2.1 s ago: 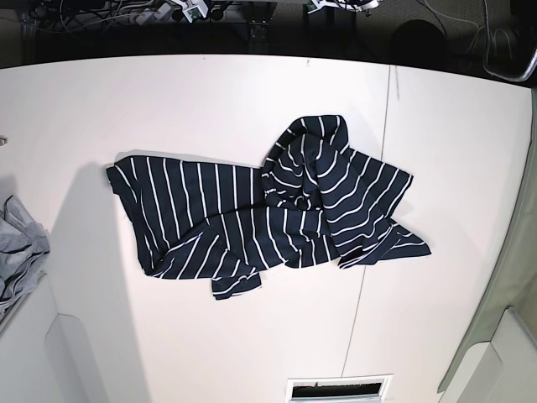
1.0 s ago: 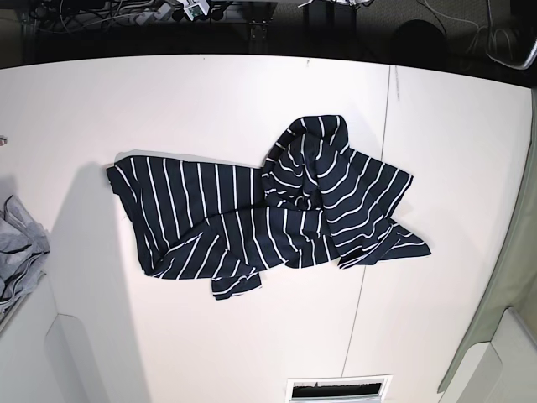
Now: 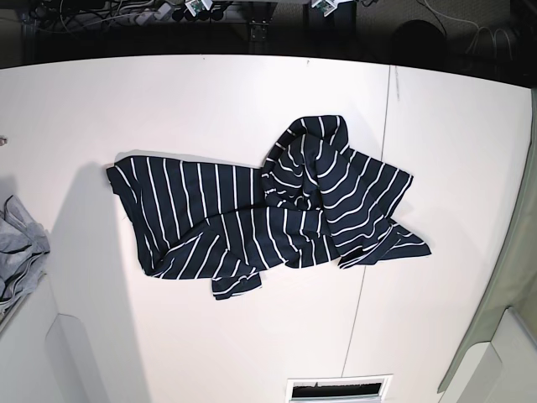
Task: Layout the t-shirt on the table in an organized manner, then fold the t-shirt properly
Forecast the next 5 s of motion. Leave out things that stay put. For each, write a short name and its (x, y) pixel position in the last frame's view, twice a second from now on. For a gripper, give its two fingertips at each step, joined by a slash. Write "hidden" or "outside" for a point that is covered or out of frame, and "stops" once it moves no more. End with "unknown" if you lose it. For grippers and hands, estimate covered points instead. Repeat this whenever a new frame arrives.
navy white-striped t-shirt: (265, 208) (265, 208) (265, 208) (265, 208) (265, 208) (266, 208) (268, 208) (268, 207) (265, 214) (259, 216) (258, 228)
robot's left gripper: outside outside (342, 16)/(332, 10) (371, 57)/(359, 49) (397, 153)/(369, 134) (373, 178)/(349, 167) (348, 187)/(327, 178) (311, 173)/(295, 164) (349, 220)/(348, 219) (408, 280)/(406, 279) (423, 288)/(422, 288)
robot's right gripper: outside outside outside (236, 3)/(216, 18) (164, 104)/(140, 112) (104, 173)/(76, 170) (131, 191)/(107, 187) (159, 197)/(137, 193) (134, 205)/(132, 205) (72, 196)/(70, 196) (67, 189)/(65, 189)

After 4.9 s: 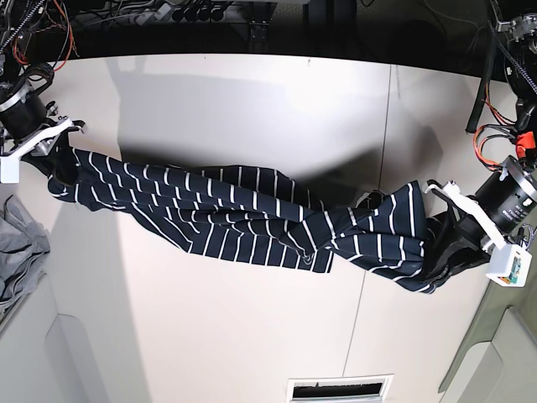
navy white-striped t-shirt: (254, 222) (268, 257) (268, 278) (257, 167) (255, 160) (253, 160) (253, 160) (253, 163) (257, 195) (263, 196) (263, 196)
robot's left gripper: (420, 282)/(419, 281) (442, 338)/(440, 338) (413, 265)/(412, 264) (397, 181)/(384, 170) (420, 198)/(403, 188) (411, 191)/(393, 182) (411, 169)/(394, 163) (398, 183)/(397, 183) (456, 215)/(455, 215) (441, 207)/(435, 206) (442, 206)/(435, 205)
robot's right gripper: (67, 188)/(65, 188) (61, 233)/(59, 233) (71, 195)/(69, 195) (87, 162)/(65, 157) (179, 224)/(150, 227) (197, 209)/(168, 212) (193, 210)/(163, 213) (178, 211)/(177, 211) (130, 245)/(130, 245) (188, 238)/(170, 238) (308, 208)/(276, 218)

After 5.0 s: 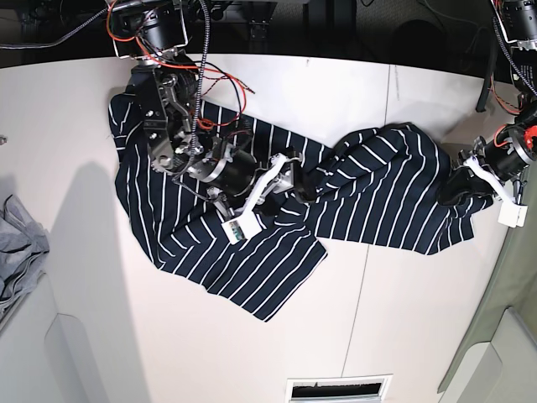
navy white-striped t-shirt: (263, 196) (264, 195) (265, 182) (268, 177) (277, 197) (275, 200) (275, 200) (278, 200) (272, 202) stops
robot's left gripper: (442, 206)/(435, 205) (434, 201)/(427, 200) (426, 182)/(420, 181) (381, 119)/(380, 118) (433, 174)/(421, 171) (435, 161)/(425, 156) (422, 137)/(404, 132) (405, 133)/(405, 133) (422, 133)/(421, 133) (436, 134)/(419, 129) (444, 138)/(424, 131)
robot's right gripper: (308, 208)/(276, 218) (322, 187)/(307, 194) (310, 236)/(307, 238) (274, 256)/(270, 259) (289, 261)/(251, 277) (188, 210)/(148, 214) (187, 152)/(153, 154) (192, 155)/(189, 155) (142, 182)/(138, 182) stops

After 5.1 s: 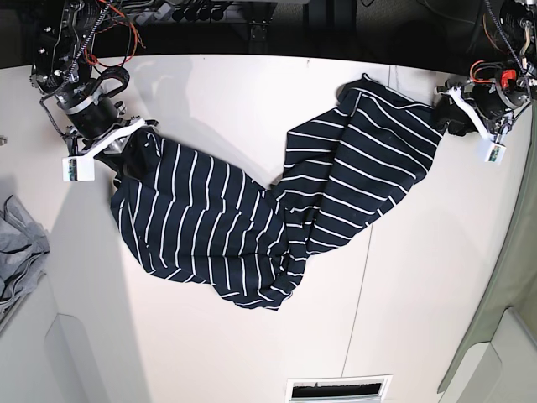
navy white-striped t-shirt: (272, 202) (271, 202) (285, 194) (286, 190) (264, 195) (264, 195) (267, 196) (266, 192) (260, 176) stops
robot's left gripper: (445, 138)/(426, 132) (432, 135)/(408, 127) (462, 156)/(460, 156) (501, 231)/(498, 231) (491, 206)/(478, 201) (423, 182)/(410, 179) (422, 181)/(409, 178) (438, 186)/(425, 182) (440, 186)/(427, 182) (436, 184)/(423, 180) (435, 188)/(422, 184)
robot's right gripper: (142, 183)/(139, 183) (143, 181)/(140, 181) (131, 182)/(128, 182) (74, 213)/(65, 212) (104, 234)/(82, 230) (274, 251)/(247, 254) (285, 267)/(284, 267) (274, 256)/(272, 257) (263, 179)/(230, 190) (288, 231)/(258, 238) (308, 215)/(284, 222)

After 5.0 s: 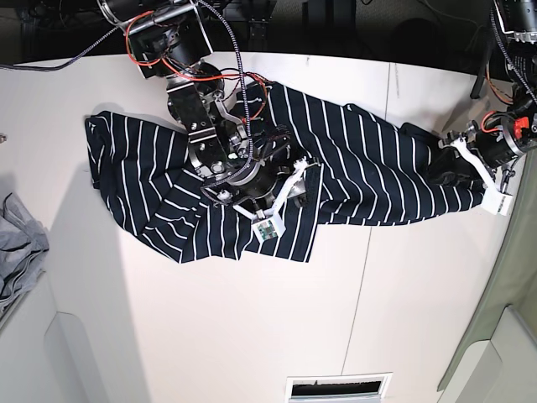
navy white-striped t-shirt: (260, 174) (260, 171) (261, 168) (253, 162) (220, 145) (225, 145) (237, 154) (250, 164) (262, 172) (269, 171) (270, 171)
robot's left gripper: (435, 188)/(422, 184) (433, 187)/(420, 184) (436, 185)/(423, 182) (435, 178)/(422, 175) (434, 178)/(422, 175) (386, 189)/(373, 184) (237, 179)/(225, 165) (236, 183)/(224, 170) (302, 203)/(291, 192) (281, 184)/(271, 170) (255, 217)/(244, 202)
robot's right gripper: (308, 215)/(284, 222) (295, 230)/(294, 230) (284, 253)/(283, 254) (131, 150)/(130, 150) (55, 114)/(51, 114) (52, 203)/(20, 193) (116, 193)/(87, 186) (120, 195)/(118, 195) (38, 137)/(37, 137) (54, 152)/(35, 144) (87, 161)/(66, 147)

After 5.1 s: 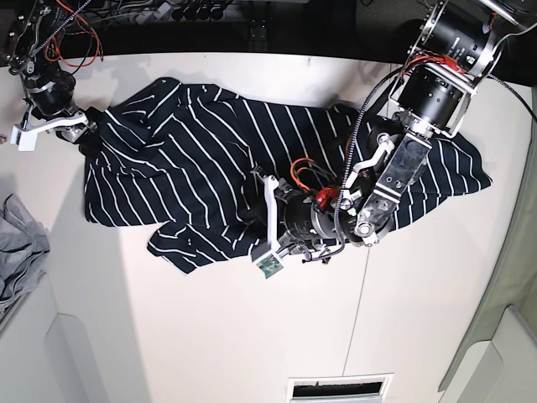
navy white-striped t-shirt: (270, 171) (270, 171) (270, 171) (272, 171) (262, 158) (246, 140) (246, 140) (250, 146) (253, 157) (249, 180) (249, 181)
robot's left gripper: (249, 229)/(236, 214) (204, 229)/(190, 212) (214, 233)/(196, 209) (219, 244)/(200, 225) (219, 255)/(200, 235) (177, 235)/(158, 215) (199, 222)/(179, 204) (185, 208)/(174, 197) (191, 274)/(190, 272) (228, 328)/(226, 327) (264, 336)/(251, 324)
robot's right gripper: (91, 160)/(72, 146) (94, 177)/(86, 171) (88, 163)/(69, 151) (135, 175)/(131, 174) (79, 121)/(78, 120) (97, 126)/(95, 126) (104, 121)/(102, 120) (104, 121)/(103, 120) (104, 118)/(103, 117) (97, 113)/(90, 111) (84, 123)/(64, 115)

